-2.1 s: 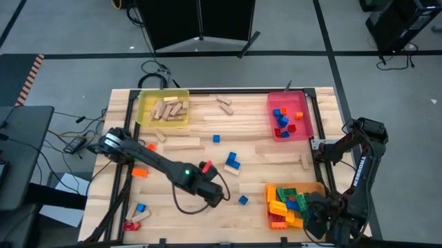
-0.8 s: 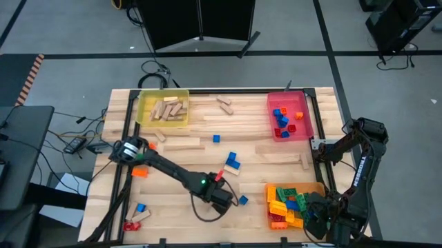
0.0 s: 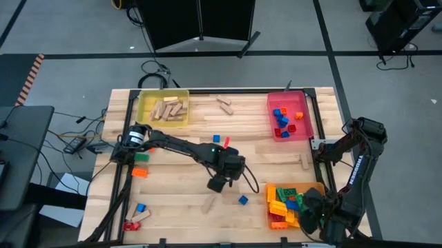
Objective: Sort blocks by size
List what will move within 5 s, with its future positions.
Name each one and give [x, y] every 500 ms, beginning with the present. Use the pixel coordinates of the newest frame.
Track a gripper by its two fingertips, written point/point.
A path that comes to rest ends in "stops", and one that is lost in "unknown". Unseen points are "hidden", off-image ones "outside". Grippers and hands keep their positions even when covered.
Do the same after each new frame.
robot's left gripper: [230, 169]/[226, 179] [232, 171]/[225, 179] [231, 161]/[226, 170] [228, 165]/[225, 171] [229, 150]/[228, 154] [206, 118]/[206, 122] [169, 107]/[171, 110] [163, 106]/[167, 112] [161, 102]/[166, 108] [155, 104]/[161, 109] [157, 110]/[162, 115]
robot's right gripper: [307, 216]/[315, 209] [305, 214]/[314, 209] [303, 213]/[312, 208] [303, 213]/[311, 208] [306, 210]/[315, 206] [277, 174]/[283, 169] [249, 150]/[257, 146] [242, 149]/[251, 144] [241, 160]/[249, 153] [237, 164]/[244, 157] [241, 160]/[245, 155]

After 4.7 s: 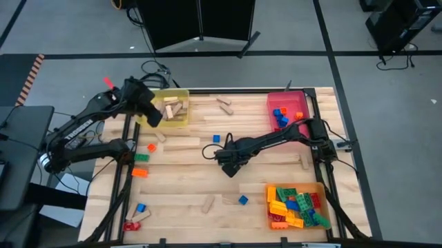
robot's left gripper: [154, 107]/[160, 112] [156, 111]/[161, 116] [155, 110]/[161, 114] [158, 102]/[163, 106] [161, 97]/[166, 101] [163, 99]/[168, 103] [164, 97]/[168, 101] [164, 97]/[168, 101] [163, 97]/[168, 101] [162, 95]/[167, 99] [164, 91]/[169, 95]
robot's right gripper: [237, 164]/[243, 158] [242, 149]/[247, 145] [275, 117]/[281, 115] [282, 124]/[293, 121] [278, 121]/[293, 115] [257, 114]/[267, 108] [236, 108]/[244, 100] [226, 109]/[233, 102] [226, 115]/[233, 109] [226, 113]/[228, 111] [225, 105]/[225, 105]

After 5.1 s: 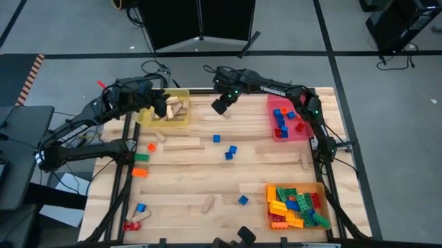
wooden block: [224, 112] [224, 112] [224, 112] hidden hidden [207, 93] [195, 92] [194, 95] stops
robot's left gripper: [165, 91]/[170, 95] [167, 92]/[172, 96] [167, 92]/[172, 96] [168, 92]/[172, 96] [168, 93]/[173, 97] [176, 89]/[179, 93] [189, 93]/[189, 99] [195, 92]/[196, 99] stops
robot's right gripper: [224, 104]/[224, 104] [220, 104]/[225, 99] [221, 118]/[228, 113] [224, 118]/[227, 116] [225, 113]/[228, 110] [208, 95]/[211, 91] [196, 99]/[198, 94] [195, 102]/[196, 97] [195, 107]/[195, 102] stops

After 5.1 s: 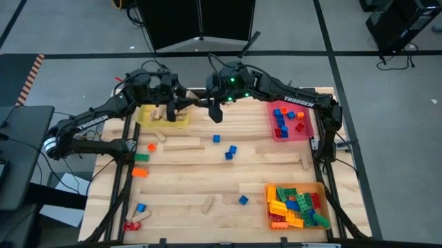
robot's left gripper: [198, 93]/[198, 100] [199, 92]/[199, 97] [195, 82]/[196, 86] [167, 90]/[171, 92] [165, 103]/[170, 105] [162, 102]/[169, 105] [162, 102]/[169, 106] [162, 102]/[169, 106] [162, 102]/[169, 106] [160, 103]/[167, 107] [156, 98]/[164, 101]
robot's right gripper: [195, 106]/[195, 100] [195, 105]/[196, 100] [199, 101]/[203, 92] [208, 110]/[214, 101] [214, 121]/[221, 113] [213, 137]/[216, 124] [213, 143]/[216, 132] [214, 142]/[216, 137] [227, 119]/[231, 115] [265, 109]/[271, 107] [282, 122]/[289, 122]

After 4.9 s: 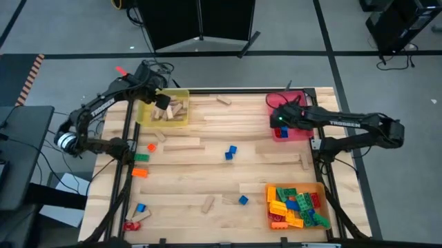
robot's left gripper: [157, 99]/[165, 102] [154, 97]/[162, 100] [154, 98]/[162, 101] [152, 99]/[160, 102] [148, 101]/[155, 106] stops
robot's right gripper: [281, 120]/[287, 120] [281, 124]/[291, 123] [253, 127]/[258, 120] [239, 145]/[244, 132] [238, 186]/[249, 174] [237, 205]/[248, 197] [239, 203]/[247, 196] [239, 206]/[246, 200] [239, 213]/[249, 204] [241, 212]/[246, 208] [234, 192]/[239, 188]

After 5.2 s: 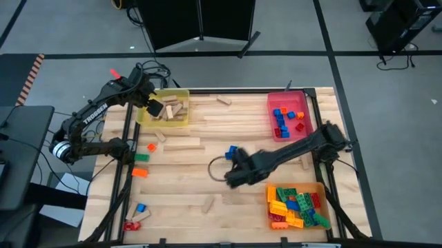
robot's left gripper: [148, 102]/[155, 107] [154, 99]/[161, 105] [165, 108]/[174, 112] [164, 128]/[174, 129] [149, 159]/[159, 164] [148, 184]/[156, 191] [150, 207]/[159, 213] [145, 210]/[151, 218] [145, 212]/[149, 218] [163, 207]/[166, 211] [195, 168]/[199, 171]
robot's right gripper: [240, 172]/[245, 168] [276, 127]/[282, 124] [288, 124]/[295, 122] [286, 120]/[296, 117] [277, 124]/[286, 121] [273, 132]/[282, 128] [271, 134]/[280, 130] [270, 136]/[278, 131] [269, 135]/[277, 130] stops

